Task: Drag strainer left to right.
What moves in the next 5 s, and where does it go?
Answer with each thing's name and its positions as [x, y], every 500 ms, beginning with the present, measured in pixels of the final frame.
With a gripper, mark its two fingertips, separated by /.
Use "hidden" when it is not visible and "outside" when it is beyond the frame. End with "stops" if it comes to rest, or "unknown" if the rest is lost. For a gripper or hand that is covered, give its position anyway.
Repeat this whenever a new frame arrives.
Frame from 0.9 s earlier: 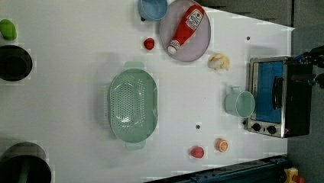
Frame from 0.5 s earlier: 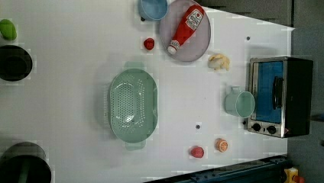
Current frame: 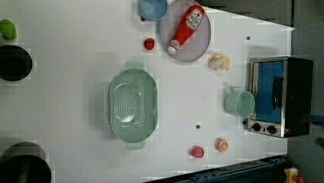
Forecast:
green oval strainer: [133, 106] [133, 106] [133, 106] [133, 106] [134, 107] [136, 109] [148, 108] [163, 106] [181, 102] [199, 98] [208, 100]
black robot gripper: [300, 119]/[315, 142] [236, 110]/[248, 134] [173, 101]/[182, 127] [137, 103]/[144, 129] [134, 105]/[138, 129] [140, 100]/[143, 124] [152, 98]/[155, 121] [168, 95]/[170, 118] [187, 90]/[187, 112] [205, 86]/[204, 107] [213, 88]/[213, 109]

